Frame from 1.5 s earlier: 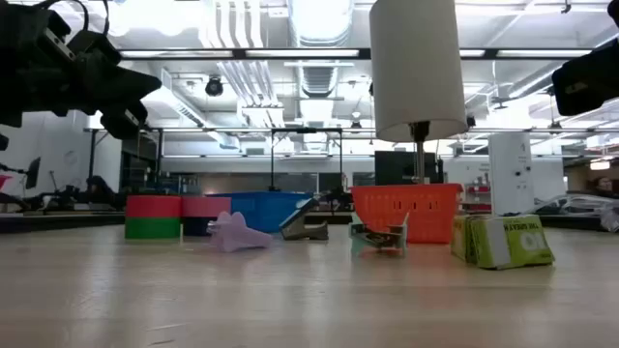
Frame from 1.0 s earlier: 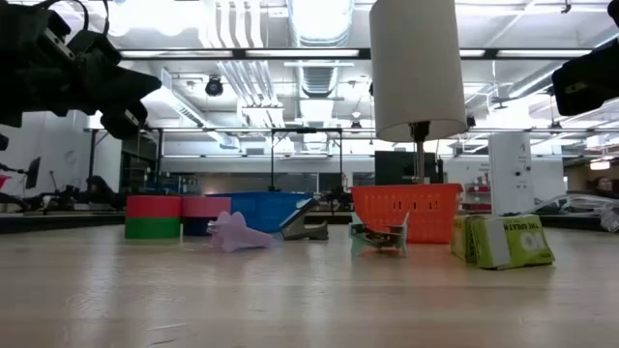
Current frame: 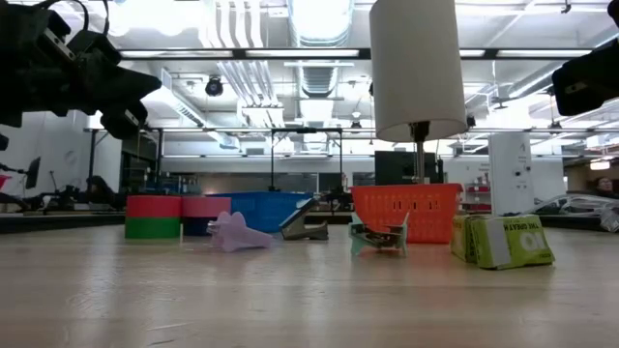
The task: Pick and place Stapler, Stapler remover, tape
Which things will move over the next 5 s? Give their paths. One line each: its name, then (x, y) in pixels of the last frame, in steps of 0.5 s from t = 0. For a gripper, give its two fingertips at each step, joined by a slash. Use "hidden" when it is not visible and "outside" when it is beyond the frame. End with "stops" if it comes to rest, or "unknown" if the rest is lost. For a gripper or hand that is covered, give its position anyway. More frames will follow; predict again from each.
grey metal staple remover: (303, 222) (303, 222) (303, 222) (303, 222) (303, 222) (303, 222) (303, 222) (306, 223) (309, 224) (314, 224) (323, 225)
robot's right gripper: (571, 67)/(571, 68) (571, 67)/(570, 67) (568, 22)/(568, 22) outside (519, 4)/(519, 4) (367, 28)/(367, 31) (305, 110)/(306, 108) (277, 169)/(272, 162) (293, 212)/(286, 204) (298, 230)/(292, 222) (312, 231)/(309, 228)

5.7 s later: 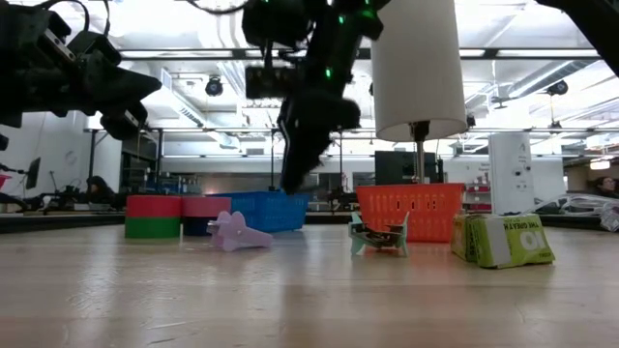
grey metal staple remover: (303, 184) (344, 173) (383, 177) (407, 201) (414, 219) (414, 223) stops
robot's right gripper: (288, 185)/(287, 184) (335, 171)/(334, 170) (378, 165)/(378, 164) (395, 197)/(395, 195) (393, 208)/(393, 206) (391, 208)/(390, 202) (358, 140)/(352, 142) (407, 147)/(388, 147) (407, 180)/(391, 178) (418, 184)/(392, 178) (410, 227)/(381, 216)

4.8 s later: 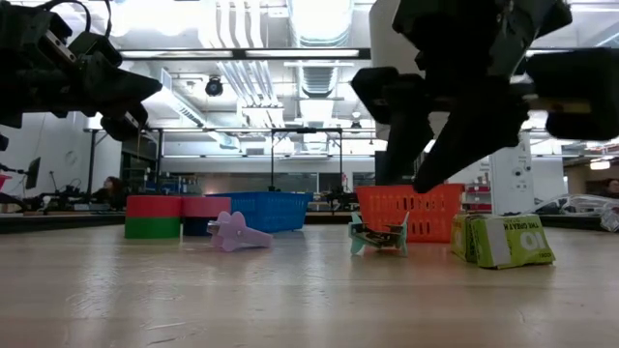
mint green stapler: (378, 236) (383, 236) (383, 236) (378, 235) (376, 235) (376, 235) (377, 235) (380, 235) (384, 237) (374, 223) (361, 205)
robot's left gripper: (158, 97)/(157, 95) (158, 99)/(157, 97) (158, 106)/(156, 105) stops
robot's right gripper: (414, 191)/(386, 183) (408, 237)/(386, 228) (405, 236)/(392, 231) (396, 230)/(391, 228) (383, 196)/(379, 195) (334, 161)/(335, 166) (333, 213)/(342, 219) (352, 224)/(357, 226) (372, 227)/(373, 227) (375, 223)/(375, 223) (352, 183)/(352, 183)

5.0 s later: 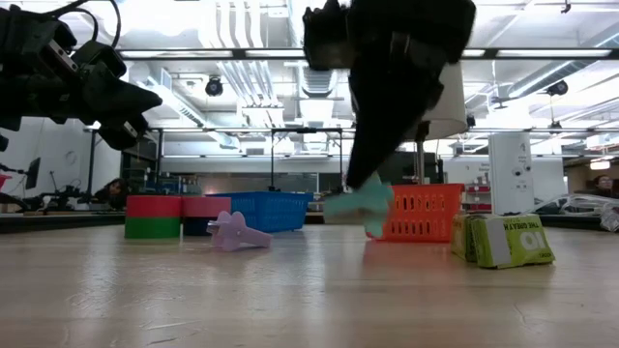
mint green stapler: (361, 205) (377, 152) (399, 161) (403, 188) (407, 215) stops
lilac stapler: (238, 234) (238, 234) (238, 234) (238, 234) (238, 234) (238, 234) (238, 234) (238, 234) (238, 234) (238, 234) (248, 213)
robot's right gripper: (352, 183)/(352, 183) (372, 135)/(372, 135) (394, 150)/(394, 150) (408, 181)/(408, 181) (402, 184)/(403, 183) (386, 172)/(389, 168) (286, 102)/(287, 107) (249, 190)/(245, 185) (238, 225)/(235, 217) (241, 224)/(240, 222) (245, 195)/(245, 195)

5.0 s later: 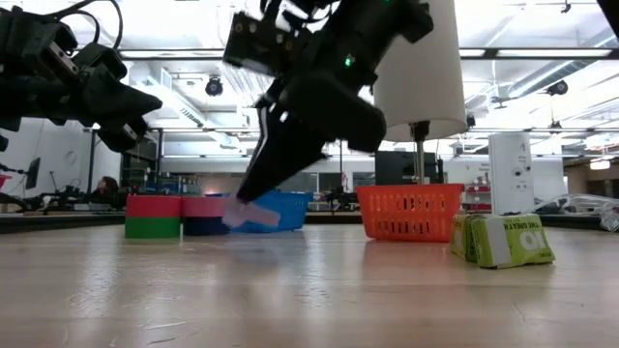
lilac stapler: (248, 213) (303, 147) (367, 138) (401, 179) (415, 203) stops
robot's right gripper: (245, 195)/(245, 195) (301, 134)/(301, 134) (362, 129)/(362, 129) (396, 170)/(396, 170) (406, 188)/(406, 188) (389, 171)/(391, 167) (420, 133)/(406, 134) (453, 128)/(441, 129) (438, 112)/(438, 112) (461, 47)/(461, 47) (494, 25)/(494, 25)

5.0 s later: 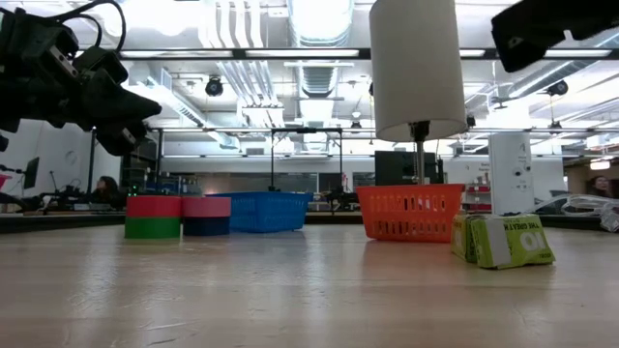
pink tape roll: (206, 207) (206, 207) (206, 207) (206, 207) (206, 207) (206, 207) (206, 207) (205, 207) (206, 195) (223, 145) (251, 136)
robot's left gripper: (155, 119)/(153, 118) (161, 101)/(160, 99) (177, 99)/(176, 97) (188, 67)/(188, 66) (218, 110)/(219, 108) (221, 159)/(228, 145) (213, 192)/(216, 187) (211, 202)/(212, 201) (209, 198)/(209, 198) (234, 124)/(234, 122) (258, 142)/(261, 141)
robot's right gripper: (494, 25)/(494, 25) (507, 64)/(507, 64) (528, 125)/(528, 125) (514, 132)/(514, 132) stops

